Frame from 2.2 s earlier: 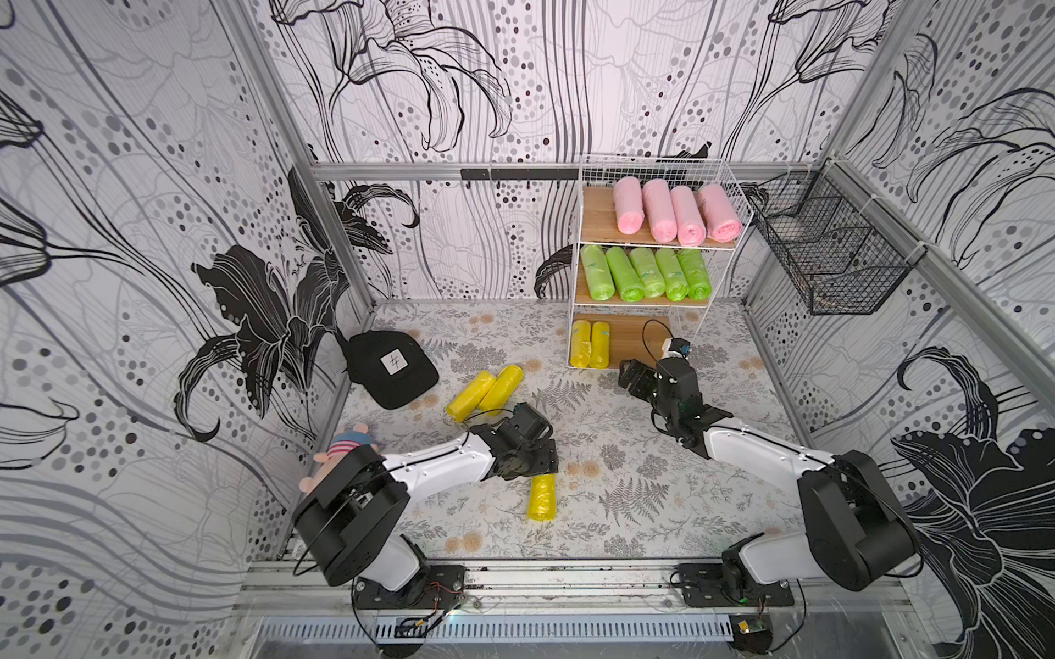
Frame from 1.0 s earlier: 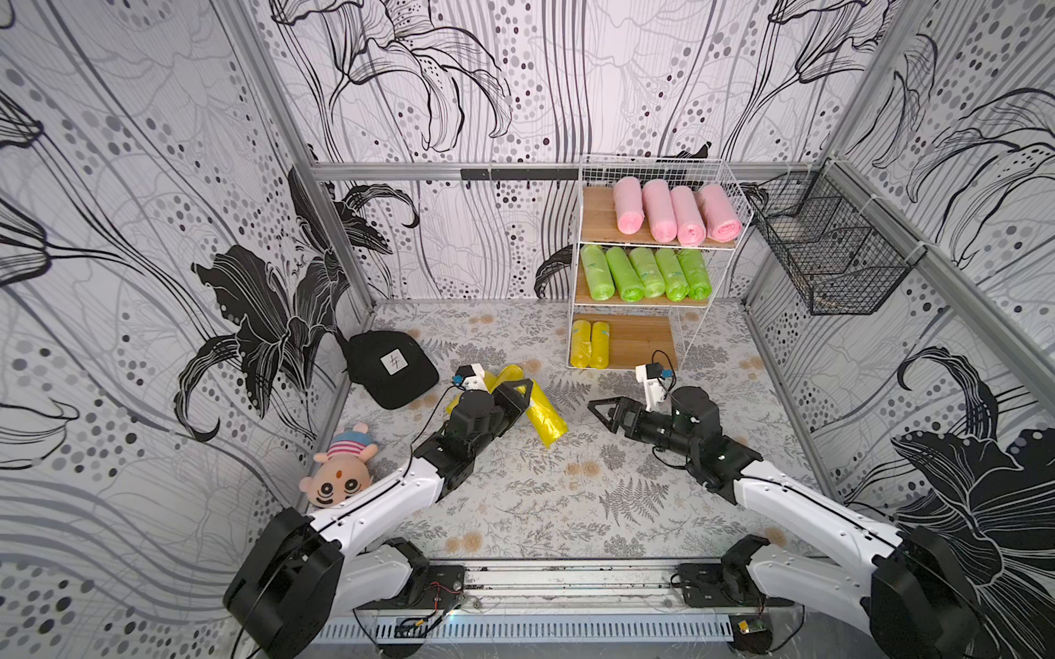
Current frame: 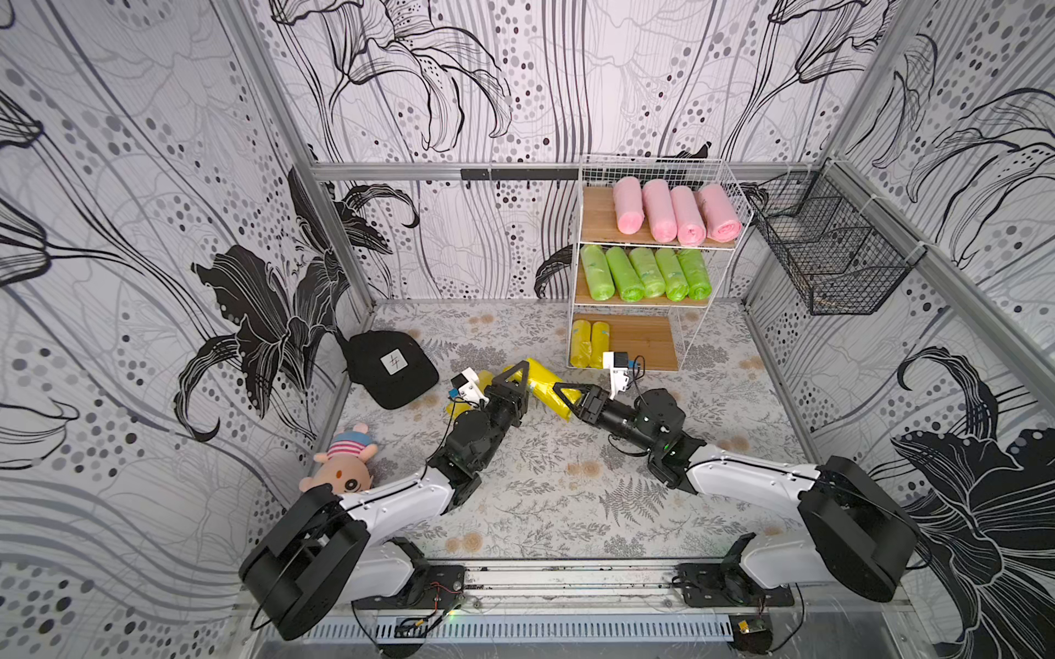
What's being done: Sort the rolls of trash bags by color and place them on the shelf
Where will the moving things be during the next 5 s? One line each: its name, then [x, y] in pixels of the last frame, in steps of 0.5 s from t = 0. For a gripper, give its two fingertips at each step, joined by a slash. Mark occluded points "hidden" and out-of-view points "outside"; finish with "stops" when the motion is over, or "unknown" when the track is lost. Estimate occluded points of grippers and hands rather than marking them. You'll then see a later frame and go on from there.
yellow trash bag roll: [547, 387] [562, 381] [625, 372] [621, 348] stops
robot's left gripper: [527, 374]/[526, 364] [527, 381]/[527, 363] [514, 382]/[526, 364] [516, 387]/[533, 372] [515, 388]/[533, 373] [511, 385]/[529, 370] [500, 389]/[522, 374] [489, 391]/[518, 382] [498, 378]/[526, 381] [498, 369]/[523, 376] [497, 369]/[518, 379]
robot's right gripper: [554, 387]/[559, 391] [571, 380]/[576, 383] [625, 373]/[634, 378] [624, 349]/[632, 355] [621, 341]/[630, 347] [614, 338]/[628, 349] [614, 339]/[635, 356] [627, 348]/[651, 367] [631, 366]/[658, 381] [635, 386]/[663, 400] [636, 387]/[664, 401]

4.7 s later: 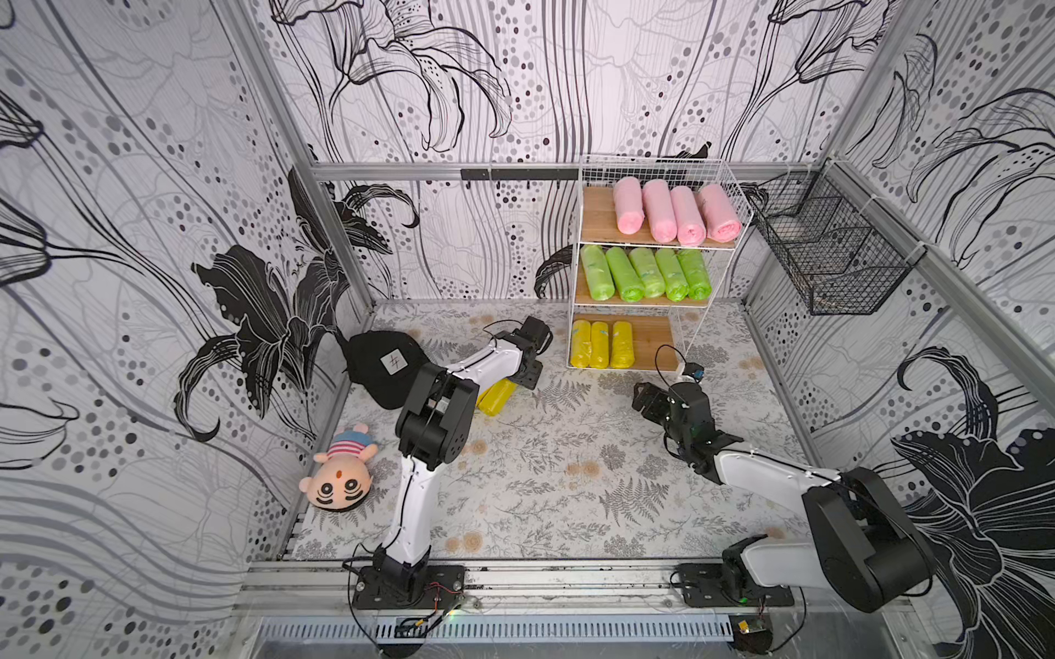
yellow trash bag roll: [498, 394] [499, 394] [508, 386] [526, 371] [533, 366] [536, 362] [548, 362] [591, 361] [659, 361] [652, 349] [644, 344]
robot's left gripper: [500, 368]/[523, 377] [499, 369]/[515, 377] [508, 357]/[519, 359] [514, 346]/[521, 340] [515, 346]/[516, 338] [517, 345]/[516, 337] [518, 349]/[516, 334] [513, 366]/[520, 346] [516, 365]/[530, 348] stops
robot's right gripper: [636, 387]/[664, 400] [636, 389]/[664, 403] [625, 386]/[652, 396] [569, 397]/[587, 402] [552, 388]/[565, 393] [546, 369]/[554, 373] [548, 367]/[552, 370] [616, 369]/[623, 375] [660, 365]/[670, 373] [650, 351]/[660, 360] [642, 344]/[650, 353]

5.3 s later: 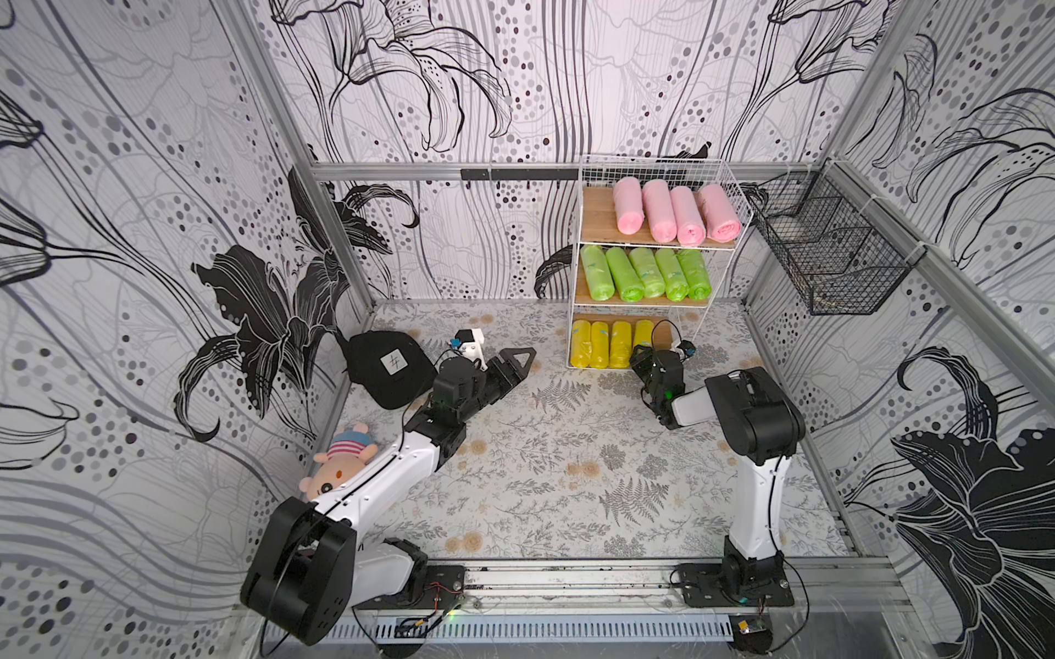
yellow trash bag roll: hidden hidden [475, 395] [472, 398] [470, 400] [480, 387] [496, 365] [504, 361] [509, 361] [511, 361] [536, 356]
robot's left gripper: [519, 365]/[534, 351] [513, 378]/[534, 365] [482, 380]/[514, 376] [462, 381]/[495, 389] [464, 382]/[490, 390] [470, 386]/[483, 389] [488, 351]/[500, 347] [494, 354]/[496, 345] [500, 352]/[498, 344] [506, 352]/[503, 344] [509, 358]/[505, 342]
robot's right gripper: [638, 347]/[648, 360] [640, 345]/[656, 363] [648, 353]/[669, 372] [621, 371]/[649, 381] [621, 392]/[649, 400] [619, 394]/[647, 401] [581, 400]/[605, 401] [535, 387]/[552, 386] [523, 374]/[538, 375] [520, 368]/[528, 369] [532, 363]/[538, 365]

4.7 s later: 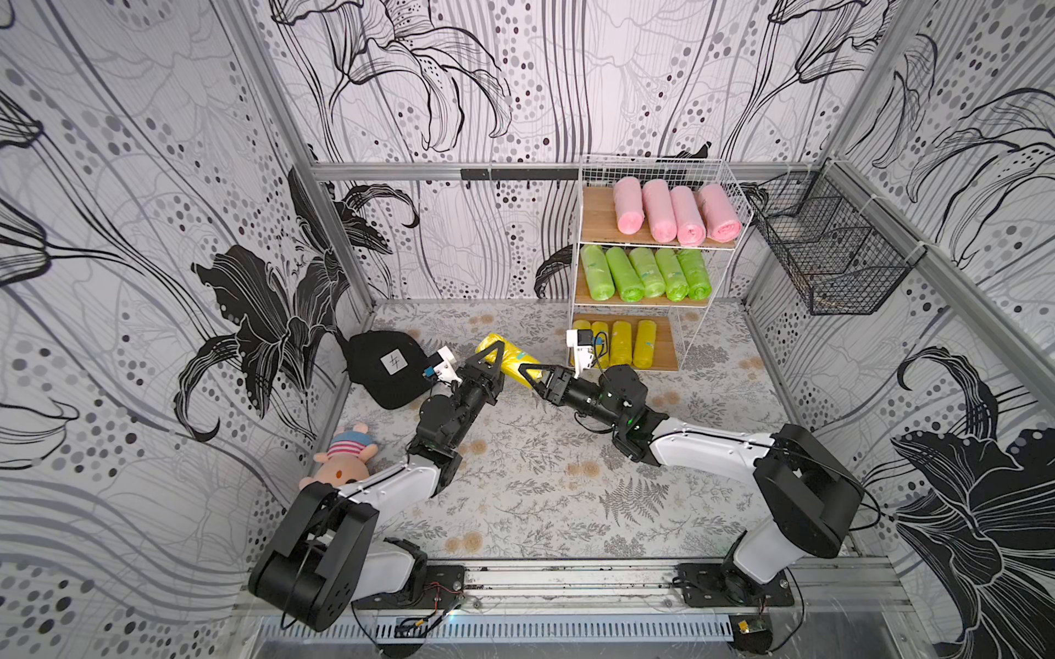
yellow trash bag roll: [513, 361] [552, 353] [637, 364] [669, 362] [667, 354] [664, 349] stops
robot's left gripper: [506, 351]/[503, 344] [510, 368]/[511, 349] [511, 367]/[527, 351] [521, 375]/[539, 361] [524, 378]/[543, 365] [526, 377]/[544, 364] [527, 377]/[545, 364] [528, 377]/[546, 364] [528, 377]/[546, 364] [527, 377]/[545, 364] [513, 380]/[535, 370]
robot's right gripper: [521, 367]/[527, 368] [560, 360]/[567, 363] [650, 372]/[660, 379] [669, 369]/[679, 379] [664, 354]/[674, 364] [663, 344]/[671, 355] [660, 345]/[672, 360] [663, 352]/[680, 375] [660, 366]/[670, 379] [654, 355]/[662, 364] [657, 361]/[673, 374]

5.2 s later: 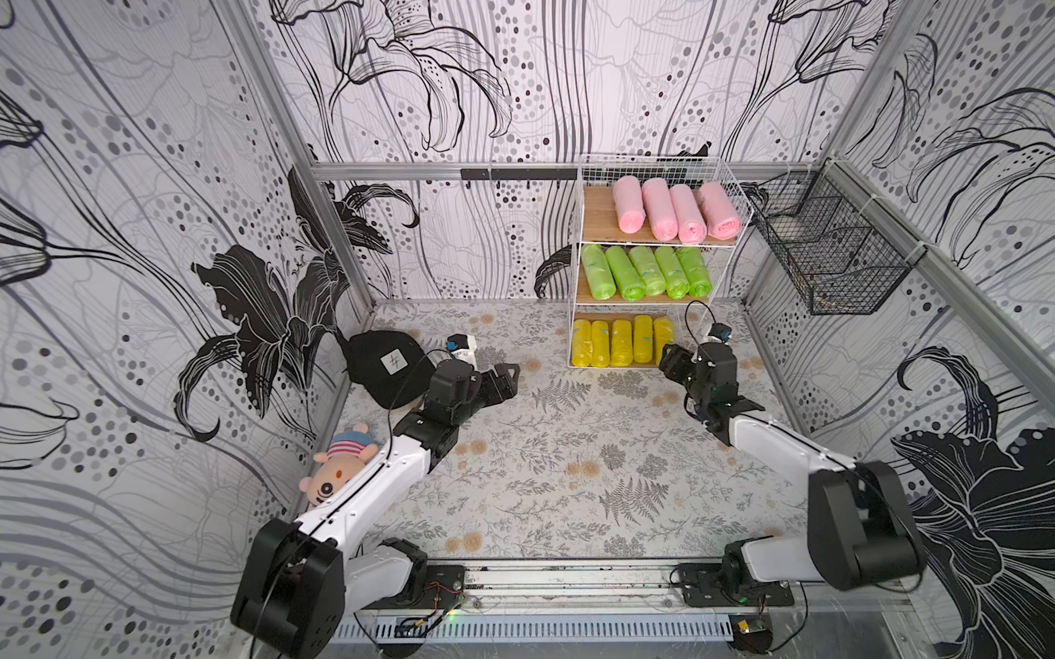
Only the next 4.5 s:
robot's left gripper: [489, 376]/[518, 368] [402, 374]/[445, 362] [406, 376]/[447, 372] [400, 391]/[439, 384] stops
robot's right gripper: [665, 348]/[688, 359] [708, 389]/[749, 399] [688, 407]/[731, 411] [672, 401]/[712, 401] stops

